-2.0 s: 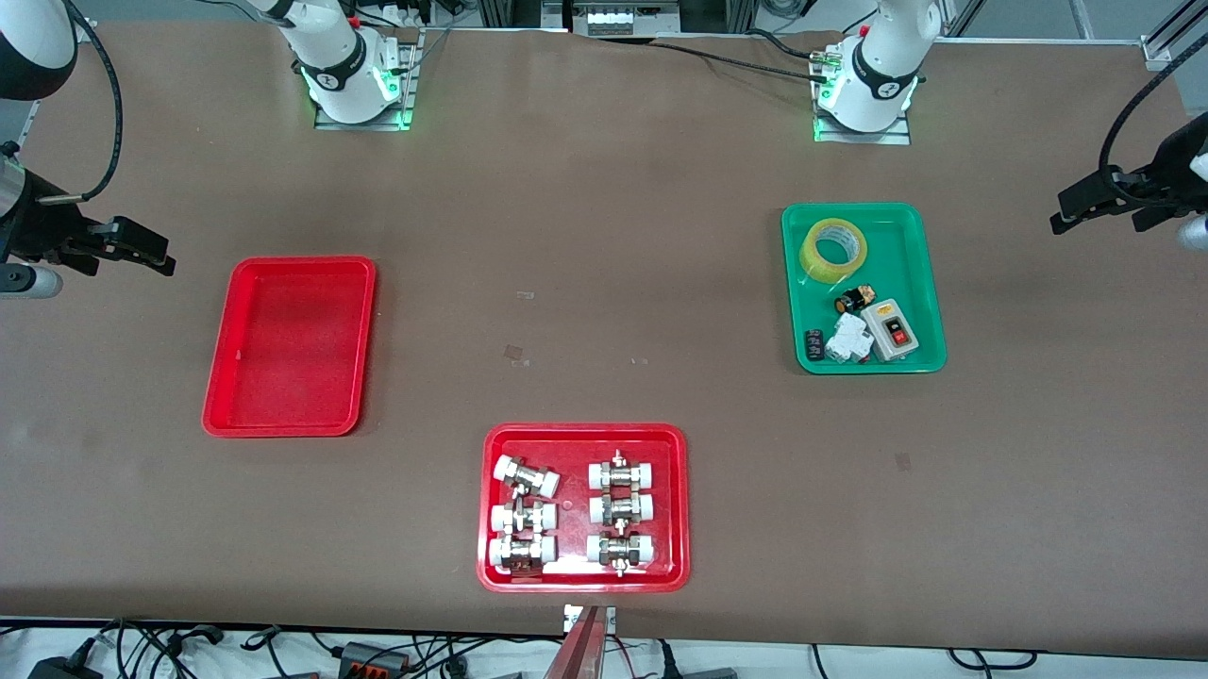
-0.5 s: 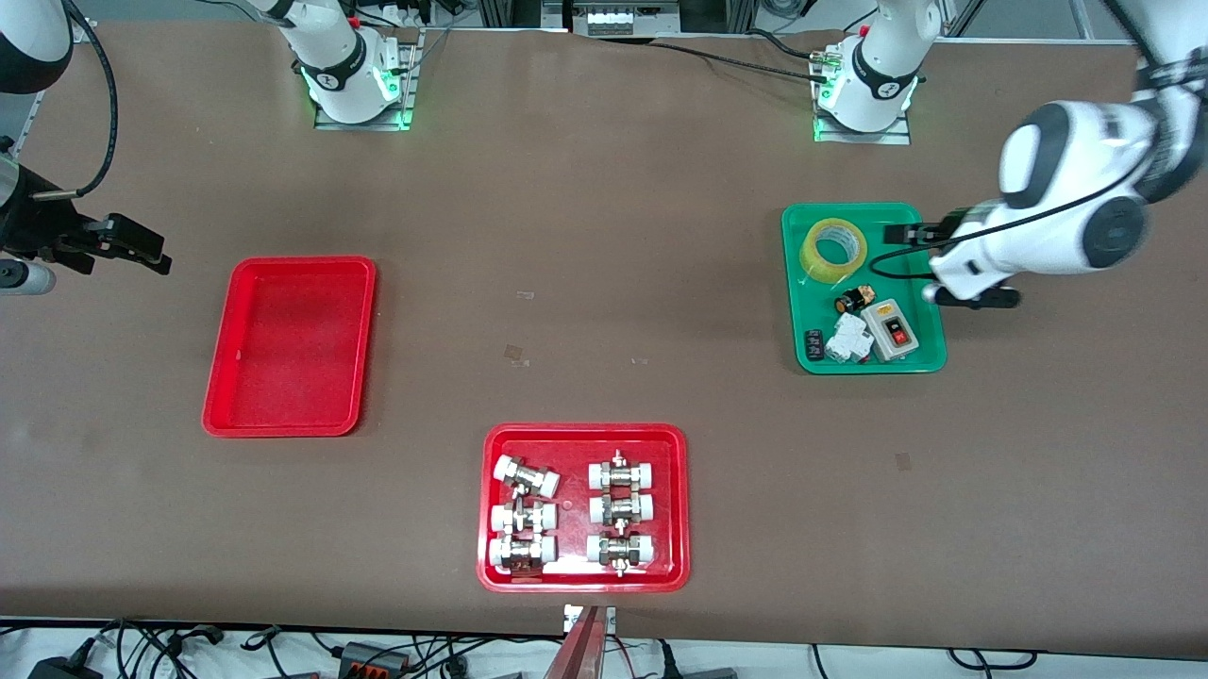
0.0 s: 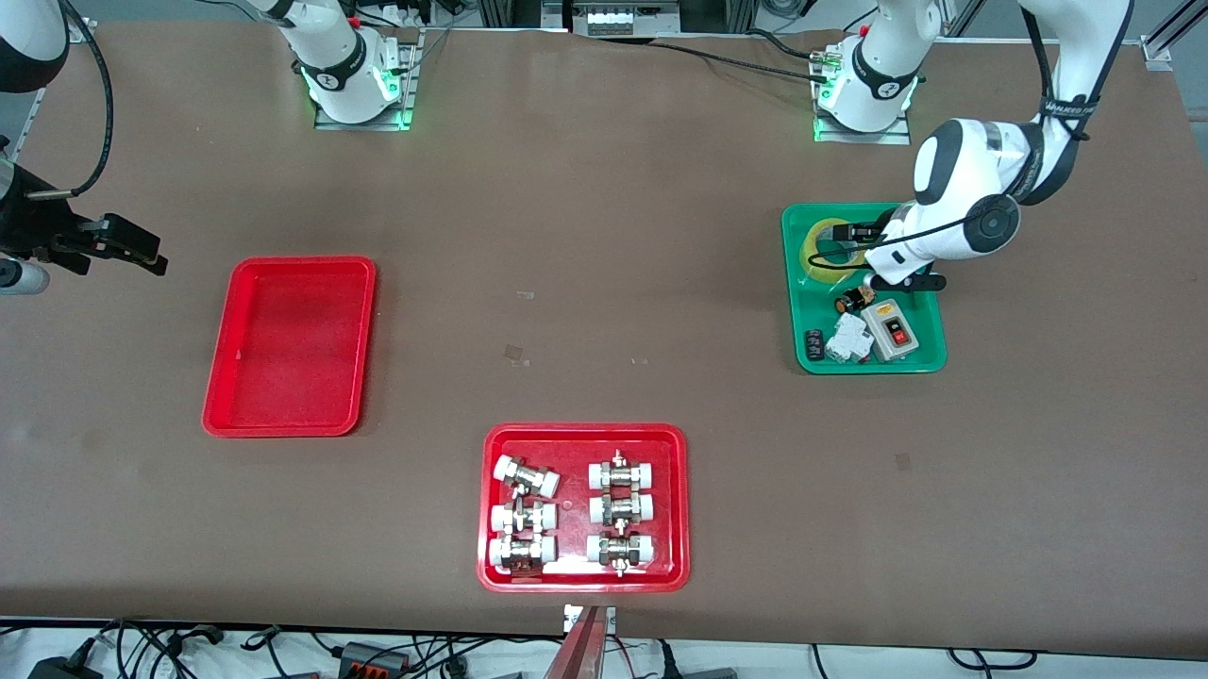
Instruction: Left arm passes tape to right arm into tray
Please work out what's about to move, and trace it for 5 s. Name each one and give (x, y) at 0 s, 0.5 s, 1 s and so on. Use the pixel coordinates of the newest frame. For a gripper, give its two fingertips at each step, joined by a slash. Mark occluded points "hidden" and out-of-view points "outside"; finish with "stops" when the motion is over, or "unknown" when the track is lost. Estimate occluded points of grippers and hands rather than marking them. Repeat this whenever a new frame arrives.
yellow tape roll: (832, 249) (832, 249) (832, 250) (831, 251) (829, 255) (670, 209) (621, 199) (572, 189) (556, 189) stops
robot's left gripper: (839, 236)/(885, 235) (833, 240)/(874, 239) (847, 241)/(857, 241) (852, 248)/(862, 248) (859, 254)/(871, 255) (692, 204)/(706, 208) (581, 173)/(595, 177) (587, 186)/(600, 189) stops
robot's right gripper: (89, 268)/(160, 269) (85, 269)/(157, 271) (84, 270)/(156, 271) (84, 270)/(156, 271) (101, 265)/(172, 265) (193, 285)/(259, 277) (324, 272)/(376, 252) (413, 238)/(456, 203) (486, 213)/(533, 175) (507, 218)/(554, 183) (512, 215)/(559, 180)

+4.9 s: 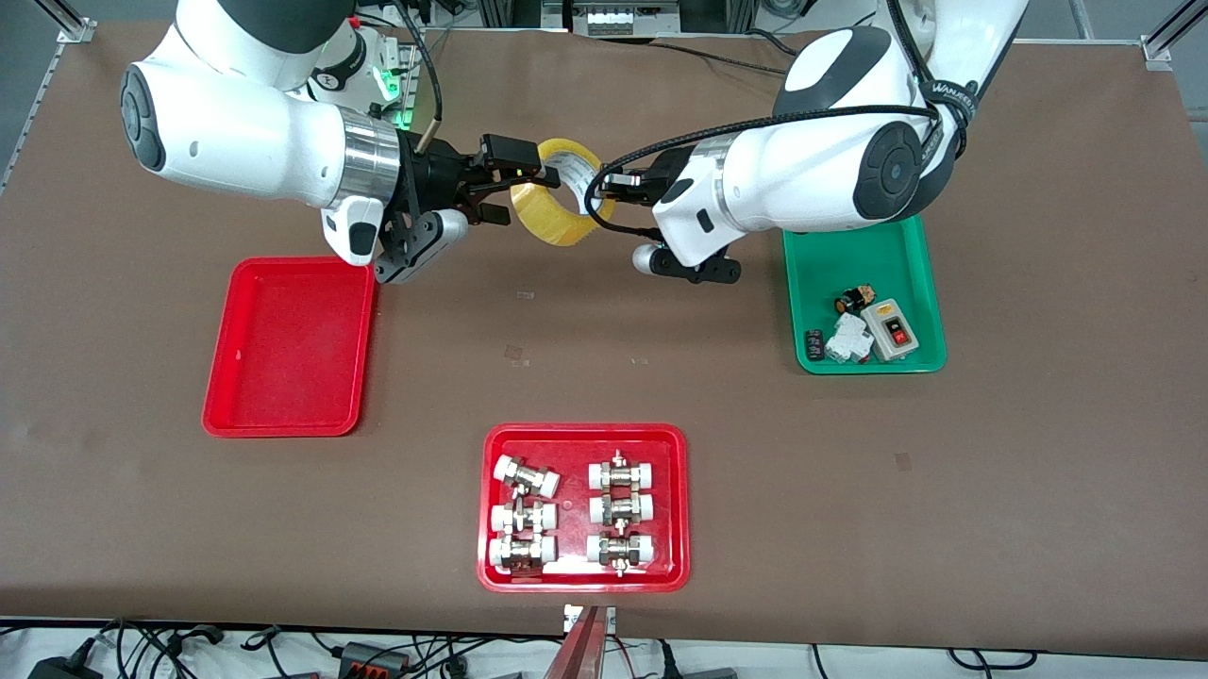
yellow tape roll: (561, 192) (561, 192) (561, 192) (561, 192) (561, 192) (559, 196) (511, 237) (395, 303) (307, 347) stops
robot's left gripper: (591, 190)/(605, 193) (591, 190)/(605, 193) (592, 190)/(605, 193) (592, 190)/(605, 193) (593, 190)/(606, 193) (595, 186)/(628, 193) (753, 196)/(814, 203) (907, 226)/(974, 246) (997, 210)/(1076, 223) (993, 195)/(1073, 206) (992, 194)/(1075, 206)
robot's right gripper: (510, 216)/(557, 181) (522, 220)/(566, 189) (518, 220)/(560, 188) (524, 210)/(560, 183) (534, 200)/(558, 182) (532, 203)/(555, 186) (498, 233)/(520, 218) (336, 333)/(348, 330) (276, 344)/(280, 345) (289, 349)/(292, 346) (287, 348)/(292, 344)

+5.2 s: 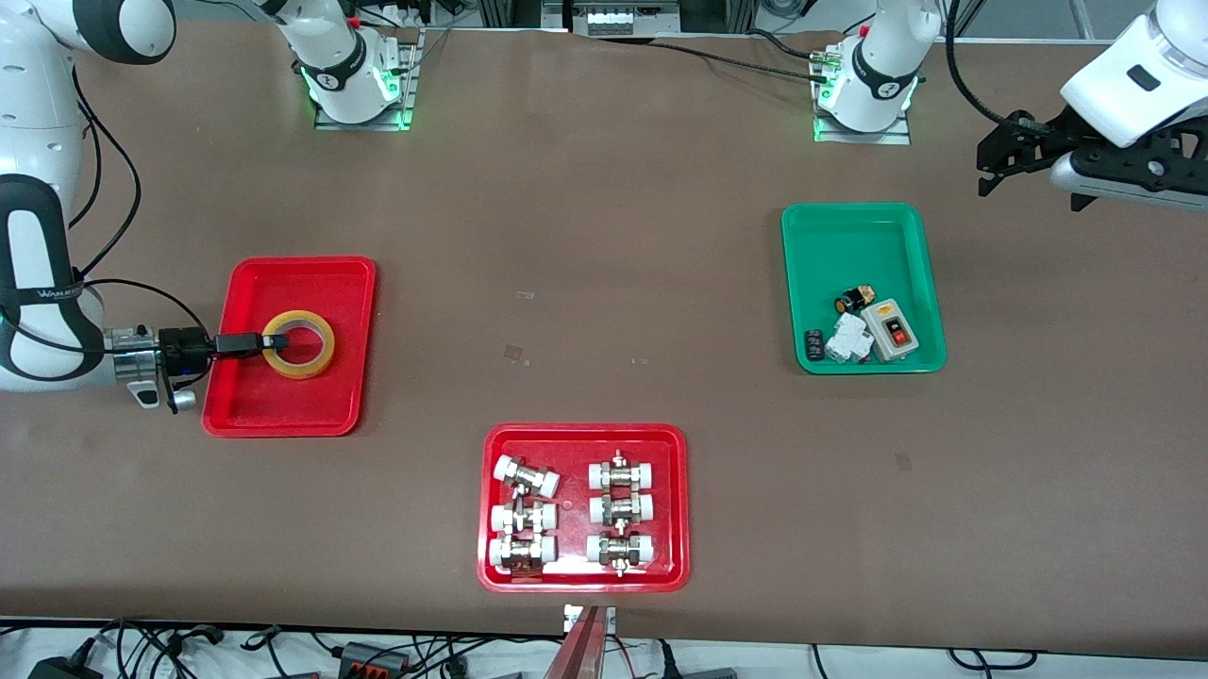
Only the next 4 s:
robot's left gripper: (983, 191)/(1068, 204) (1013, 205)/(1094, 215) (1016, 205)/(1098, 214) (1026, 207)/(1109, 214) (1026, 206)/(1110, 213) (1026, 203)/(1109, 210) (1039, 195)/(1123, 199) stops
robot's right gripper: (281, 345)/(288, 340) (263, 352)/(281, 342) (239, 357)/(274, 343) (175, 326)/(224, 321) (99, 298)/(172, 296) (66, 348)/(143, 353) (55, 312)/(132, 318) (77, 282)/(151, 286) (84, 265)/(158, 268)

